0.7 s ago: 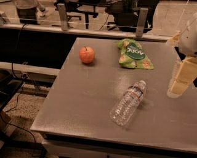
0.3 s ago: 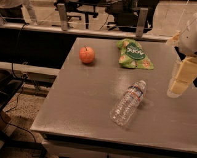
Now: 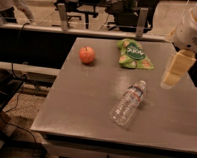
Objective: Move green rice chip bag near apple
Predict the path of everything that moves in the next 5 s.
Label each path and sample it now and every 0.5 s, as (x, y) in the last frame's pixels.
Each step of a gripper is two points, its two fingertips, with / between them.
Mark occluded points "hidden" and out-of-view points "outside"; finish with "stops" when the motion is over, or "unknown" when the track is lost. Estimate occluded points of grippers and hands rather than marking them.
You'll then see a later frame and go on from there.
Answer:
green rice chip bag: (134, 55) (134, 55) (134, 55) (134, 55) (134, 55) (134, 55) (134, 55) (134, 55) (134, 55) (129, 54) (123, 53)
robot gripper: (166, 86)/(165, 39) (153, 71)/(164, 33) (144, 60)/(162, 30) (136, 53)/(160, 31) (130, 52)/(157, 37) (125, 53)/(154, 43) (120, 55)/(149, 48) (119, 57)/(146, 49) (121, 57)/(143, 51) (119, 56)/(134, 51) (114, 55)/(128, 49)

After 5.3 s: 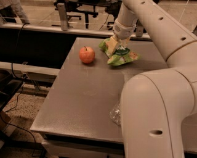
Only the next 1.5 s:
green rice chip bag: (119, 53) (115, 53) (113, 53) (111, 55)
robot gripper: (110, 54)/(123, 48) (107, 53)/(119, 48) (105, 53)/(117, 48) (102, 55)/(114, 50)

